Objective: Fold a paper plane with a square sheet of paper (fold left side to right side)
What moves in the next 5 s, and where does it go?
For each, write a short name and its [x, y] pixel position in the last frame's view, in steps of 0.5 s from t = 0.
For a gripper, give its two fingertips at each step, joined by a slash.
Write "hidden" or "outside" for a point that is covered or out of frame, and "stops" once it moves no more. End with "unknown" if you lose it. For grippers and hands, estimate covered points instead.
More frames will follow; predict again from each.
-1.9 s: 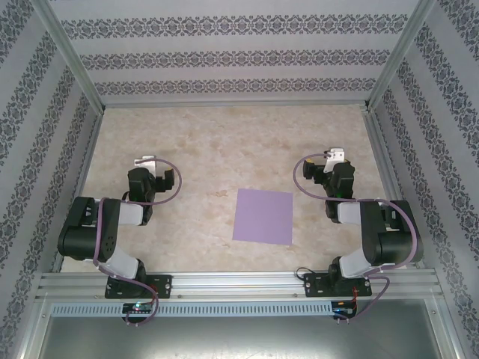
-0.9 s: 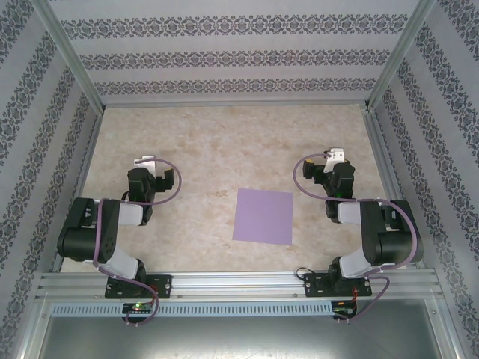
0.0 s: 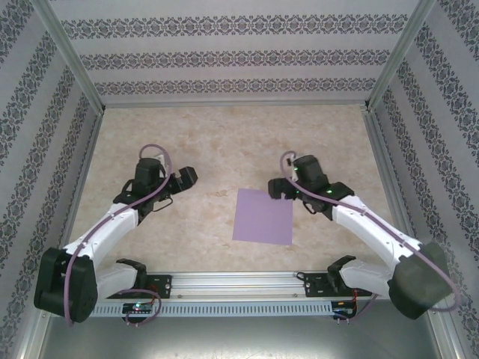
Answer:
purple paper sheet: [263, 216] [263, 216] [258, 212] [242, 194] [242, 194] [242, 194] [242, 194] [241, 193] [239, 190] [246, 176] [247, 169]
robot's left gripper: [173, 182]/[194, 174] [186, 192]/[207, 184] [184, 189]/[205, 181] [182, 191]/[203, 183] [217, 193]/[229, 188] [225, 197]/[234, 193] [222, 201]/[229, 198] [223, 200]/[229, 198] [223, 193]/[231, 189] [199, 172]/[213, 167] [211, 162]/[220, 164]
robot's right gripper: [274, 185]/[300, 183] [255, 221]/[279, 212] [248, 217]/[271, 208] [233, 199]/[256, 190] [257, 177]/[281, 174] [253, 182]/[277, 179] [248, 186]/[271, 182] [244, 189]/[262, 186] [245, 194]/[249, 193] [246, 174]/[248, 174] [246, 174]/[247, 172]

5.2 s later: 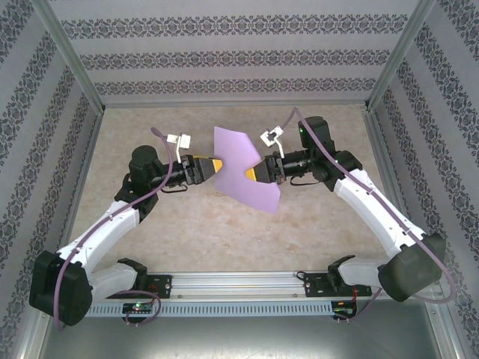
purple paper sheet: [244, 170] [245, 171] [244, 172] [235, 190] [227, 204] [228, 203] [231, 201] [233, 200] stops
robot's left gripper: [214, 160]/[222, 163] [221, 159]/[223, 162] [221, 163]/[221, 163] [211, 196]/[211, 196] [203, 199]/[203, 199] [206, 194]/[210, 193] [222, 190]/[231, 186] [230, 189]/[234, 188] [231, 189]/[232, 188] [231, 189]/[232, 189] [219, 182]/[229, 180]
robot's right gripper: [246, 175]/[247, 174] [247, 176]/[247, 175] [255, 170]/[263, 166] [270, 175]/[283, 175] [253, 198]/[253, 198] [249, 200]/[249, 200] [247, 199]/[248, 200] [242, 186]/[250, 189] [233, 188]/[238, 191] [234, 190]/[235, 191] [240, 193]/[240, 193]

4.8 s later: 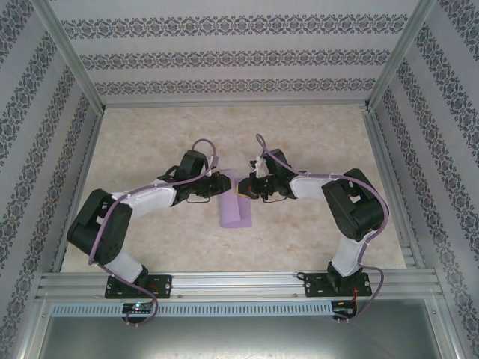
robot's left gripper: [228, 187]/[232, 186] [215, 194]/[227, 191] [221, 200]/[233, 198] [222, 201]/[233, 199] [222, 201]/[233, 200] [222, 201]/[233, 200] [222, 201]/[233, 200] [222, 201]/[233, 200] [222, 201]/[233, 200] [220, 194]/[235, 192] [237, 195]/[243, 194]
robot's right gripper: [236, 193]/[236, 193] [248, 196]/[248, 196] [250, 198]/[250, 198] [259, 189]/[267, 191] [266, 187]/[275, 189] [266, 187]/[274, 190] [261, 193]/[269, 195] [252, 199]/[252, 199] [249, 202]/[249, 202] stops

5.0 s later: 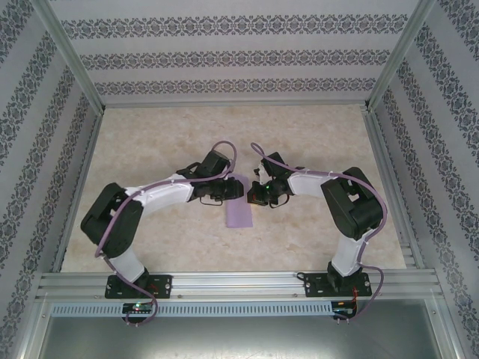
robot's left gripper: [237, 194]/[243, 193] [233, 205]/[236, 204] [227, 205]/[231, 204] [224, 197]/[228, 196] [235, 204]/[238, 204] [234, 204]/[238, 204] [235, 205]/[238, 204] [235, 212]/[238, 212] [231, 224]/[234, 224] [228, 225]/[230, 225] [232, 214]/[233, 214]
robot's right gripper: [249, 203]/[249, 203] [249, 203]/[249, 203] [249, 203]/[249, 203] [249, 203]/[249, 203] [249, 203]/[249, 203] [247, 194]/[247, 194] [240, 190]/[240, 190] stops

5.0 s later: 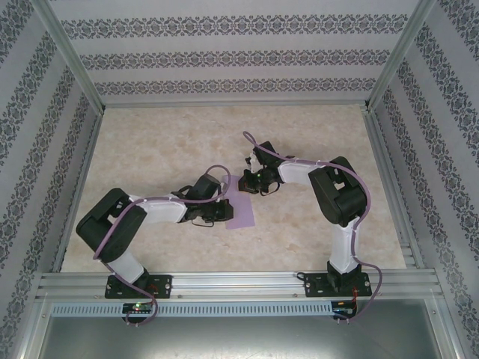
robot's left gripper: [231, 215]/[233, 215] [231, 217]/[232, 217] [222, 230]/[223, 230] [229, 205]/[230, 204] [232, 207]/[234, 207] [233, 207]/[234, 207] [233, 207]/[234, 207] [235, 200]/[237, 200] [235, 200]/[237, 200] [231, 196]/[233, 196] [227, 181]/[229, 181]
robot's right gripper: [240, 190]/[240, 190] [240, 191]/[240, 191] [240, 191]/[240, 191] [240, 191]/[240, 191] [240, 191]/[240, 191] [244, 183]/[248, 183] [251, 220]/[251, 220] stops

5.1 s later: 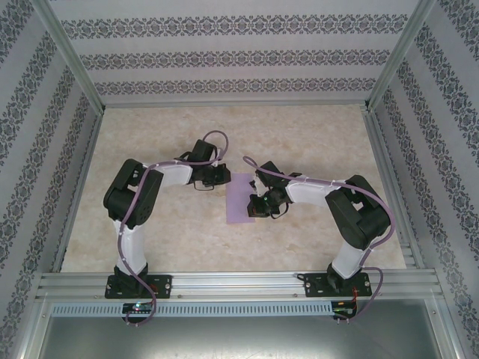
robot's left gripper: [227, 179]/[229, 179] [224, 168]/[226, 168] [214, 153]/[216, 153] [212, 182]/[215, 181] [227, 188]/[229, 187] [234, 188]/[236, 187] [239, 195]/[241, 195] [240, 200]/[242, 200] [238, 203]/[241, 202] [237, 209]/[240, 209] [238, 214]/[240, 214]
robot's right gripper: [251, 216]/[251, 216] [250, 215]/[250, 215] [251, 215]/[251, 215] [257, 216]/[257, 216] [257, 216]/[258, 216] [252, 191]/[255, 191] [242, 184]/[242, 184] stops

